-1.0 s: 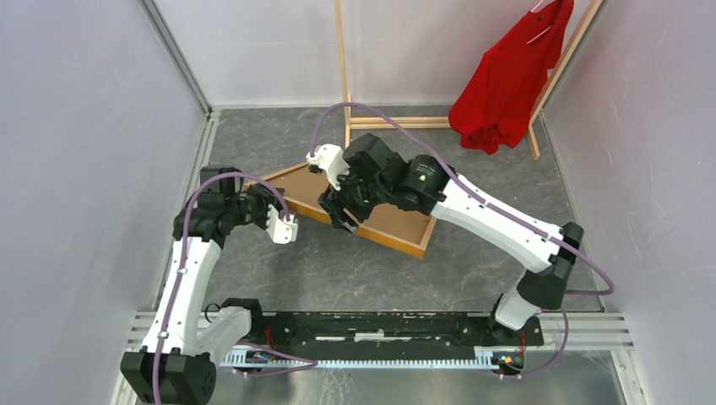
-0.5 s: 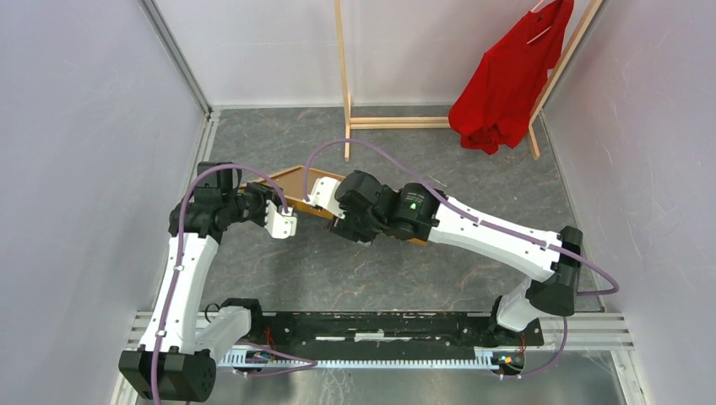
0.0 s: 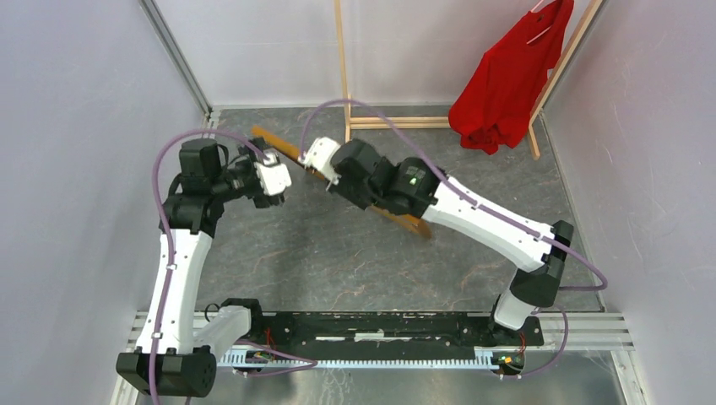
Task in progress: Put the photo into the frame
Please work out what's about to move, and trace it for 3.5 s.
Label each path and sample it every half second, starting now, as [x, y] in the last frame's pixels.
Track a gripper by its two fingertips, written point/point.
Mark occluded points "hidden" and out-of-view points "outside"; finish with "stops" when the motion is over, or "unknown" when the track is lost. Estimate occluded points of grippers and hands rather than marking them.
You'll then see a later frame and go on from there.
wooden picture frame with photo: [343, 186] [372, 174] [384, 201] [379, 236] [379, 240] stops
robot's left gripper: [274, 147]/[286, 183] [204, 99]/[236, 113] [225, 144]/[252, 151] [254, 165]/[277, 172] [260, 173]/[283, 180] [262, 181]/[284, 187] [265, 189]/[288, 192] [260, 196]/[285, 199]
robot's right gripper: [351, 190]/[356, 183] [383, 162]/[389, 158] [415, 181]/[420, 180] [425, 232]/[430, 234] [424, 239]/[436, 246] [443, 231]/[470, 238] [494, 219]/[525, 230] [503, 208]/[534, 219]

